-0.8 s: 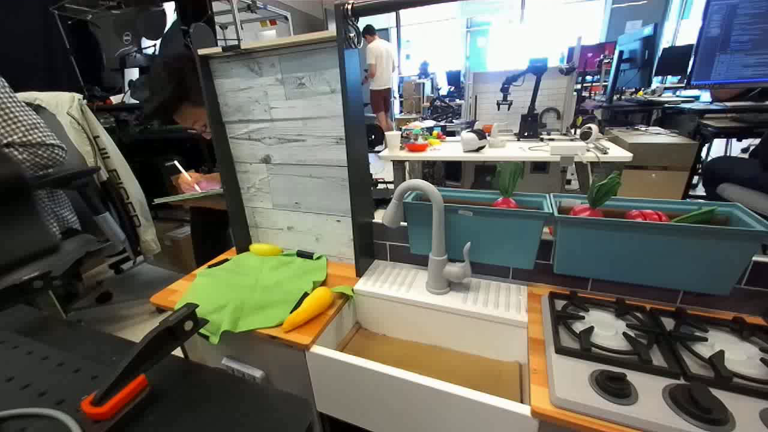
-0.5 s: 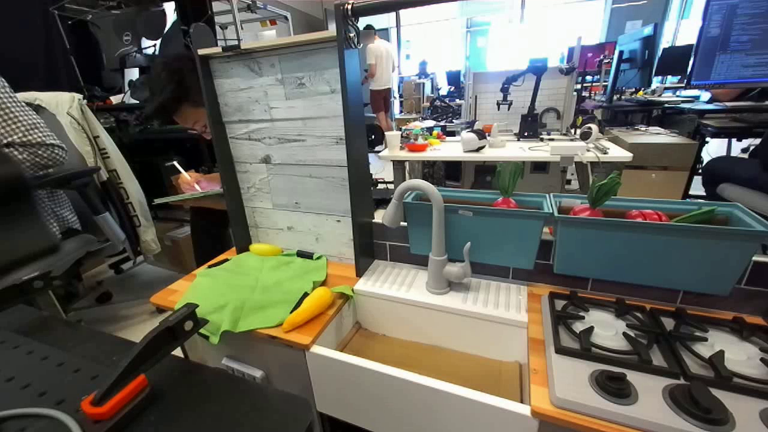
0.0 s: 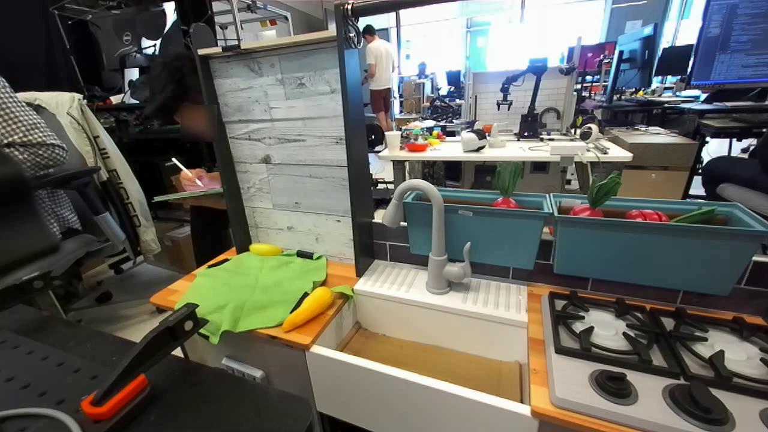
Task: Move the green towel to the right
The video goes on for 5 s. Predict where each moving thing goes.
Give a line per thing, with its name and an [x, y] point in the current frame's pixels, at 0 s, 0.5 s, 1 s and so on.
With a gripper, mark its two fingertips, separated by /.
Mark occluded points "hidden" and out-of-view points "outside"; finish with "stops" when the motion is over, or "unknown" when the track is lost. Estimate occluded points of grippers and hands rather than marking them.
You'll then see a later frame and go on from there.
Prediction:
gripper: outside outside outside [69, 120]/[74, 116] [68, 114]/[72, 110] [141, 158]/[140, 142] [197, 258]/[197, 230] [237, 282]/[236, 254] [249, 290]/[246, 264] [241, 298]/[238, 273] [244, 305]/[240, 281]

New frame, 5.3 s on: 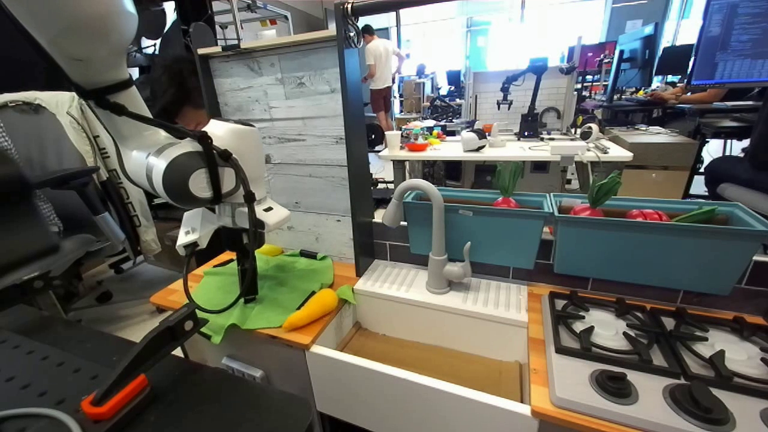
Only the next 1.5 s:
green towel: [258, 293] [271, 297] [284, 302] [293, 305]
orange toy carrot: [318, 306] [341, 324] [363, 342] [378, 354]
gripper: [250, 305]/[247, 281] [270, 308]/[267, 285] [290, 314]/[286, 290] [302, 318]/[299, 292]

